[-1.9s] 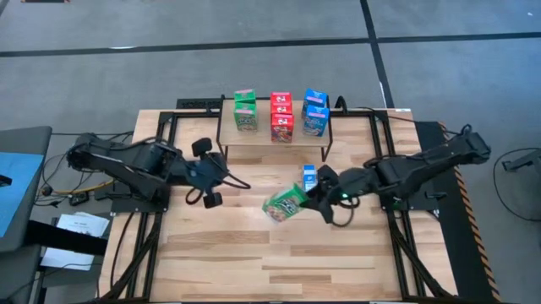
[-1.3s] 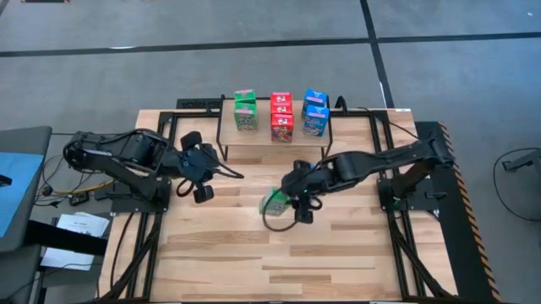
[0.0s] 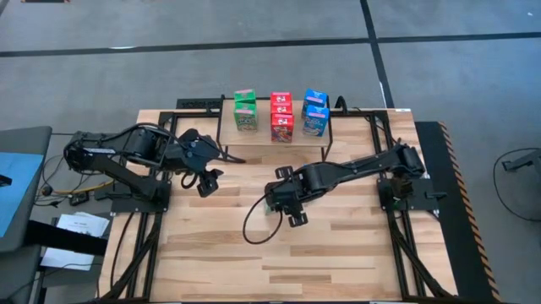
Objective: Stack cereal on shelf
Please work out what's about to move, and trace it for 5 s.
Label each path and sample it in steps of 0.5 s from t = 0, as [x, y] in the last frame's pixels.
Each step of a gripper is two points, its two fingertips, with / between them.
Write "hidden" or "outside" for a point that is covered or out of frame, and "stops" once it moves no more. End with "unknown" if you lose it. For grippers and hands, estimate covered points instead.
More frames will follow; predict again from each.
green cereal box: [277, 203] [277, 197] [277, 193] [280, 192] [286, 190] stops
robot's left gripper: [217, 156]/[223, 172] [217, 156]/[222, 172] [217, 156]/[222, 172] [217, 155]/[222, 171] [220, 154]/[226, 169] [229, 156]/[235, 171] [243, 164]/[249, 179] [258, 174]/[264, 188] [266, 179]/[272, 193] [269, 181]/[274, 196] [273, 175]/[281, 189]
robot's right gripper: [283, 205]/[280, 194] [282, 201]/[279, 188] [281, 198]/[278, 184] [283, 200]/[279, 185] [285, 194]/[284, 178] [297, 187]/[297, 170] [316, 186]/[318, 169] [325, 186]/[331, 171] [326, 191]/[331, 176] stops

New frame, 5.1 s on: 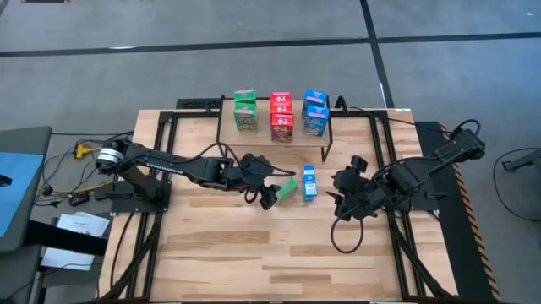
green cereal box: [286, 190] [286, 190] [286, 191] [286, 191] [287, 190] [285, 189] [285, 191] [271, 188] [247, 158] [240, 132] [241, 129]
robot's left gripper: [273, 174]/[281, 188] [278, 178]/[286, 191] [279, 180]/[287, 193] [278, 179]/[286, 192] [280, 186]/[287, 199] [281, 183]/[288, 195] [283, 186]/[287, 195] [271, 188]/[274, 199] [243, 152]/[245, 164] [232, 124]/[233, 136] [235, 121]/[236, 133]
robot's right gripper: [326, 193]/[332, 177] [324, 193]/[330, 177] [324, 193]/[330, 178] [324, 193]/[330, 178] [324, 193]/[330, 178] [324, 193]/[330, 178] [324, 193]/[330, 178] [324, 193]/[330, 178] [322, 195]/[327, 180] [317, 193]/[323, 178] [314, 169]/[322, 154]

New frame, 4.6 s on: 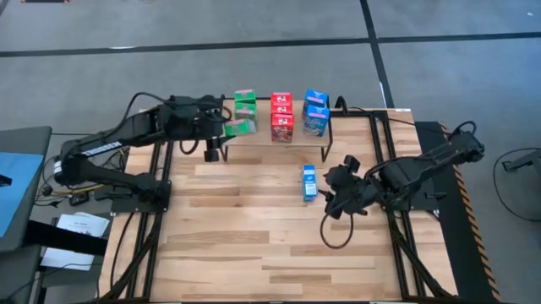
robot's left gripper: [233, 123]/[235, 135] [235, 122]/[236, 133] [239, 122]/[239, 133] [240, 124]/[240, 134] [241, 122]/[241, 132] [242, 119]/[243, 130] [241, 122]/[242, 133] [239, 117]/[241, 132] [236, 112]/[240, 128] [233, 113]/[237, 129] [224, 115]/[228, 131]
robot's right gripper: [317, 190]/[323, 175] [315, 165]/[322, 148] [320, 159]/[326, 141] stops

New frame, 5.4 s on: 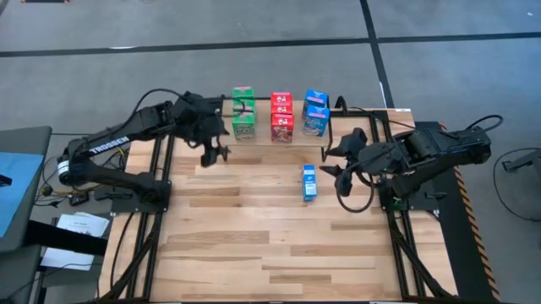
robot's left gripper: [229, 134]/[230, 150] [237, 164]/[233, 180] [232, 178]/[226, 196] [224, 184]/[217, 202] [220, 180]/[214, 199] stops
robot's right gripper: [319, 166]/[326, 151] [316, 180]/[319, 163] [315, 200]/[320, 186] [315, 210]/[324, 198] [327, 219]/[336, 206] [333, 215]/[341, 205] [328, 216]/[335, 204] [322, 216]/[330, 206] [311, 209]/[323, 204] [306, 198]/[318, 194] [306, 200]/[318, 195]

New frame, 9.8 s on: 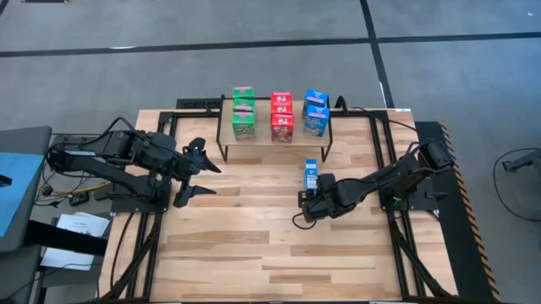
blue cereal box: [310, 177] [310, 177] [310, 177] [310, 177] [309, 180] [308, 182] [311, 182] [318, 195] [323, 208] [326, 215] [330, 230]
robot's left gripper: [221, 173]/[216, 192] [221, 173]/[216, 192] [221, 173]/[216, 192] [221, 173]/[216, 192] [221, 173]/[216, 192] [221, 173]/[216, 192] [220, 173]/[217, 192] [220, 173]/[217, 191] [220, 174]/[218, 192] [238, 185]/[235, 204] [252, 205]/[248, 224]
robot's right gripper: [308, 193]/[321, 192] [305, 191]/[319, 189] [305, 187]/[318, 186] [306, 186]/[317, 185] [306, 191]/[316, 189] [308, 194]/[318, 188] [316, 193]/[324, 185] [327, 203]/[334, 194] [330, 210]/[338, 203] [329, 216]/[336, 208] [335, 232]/[340, 223]

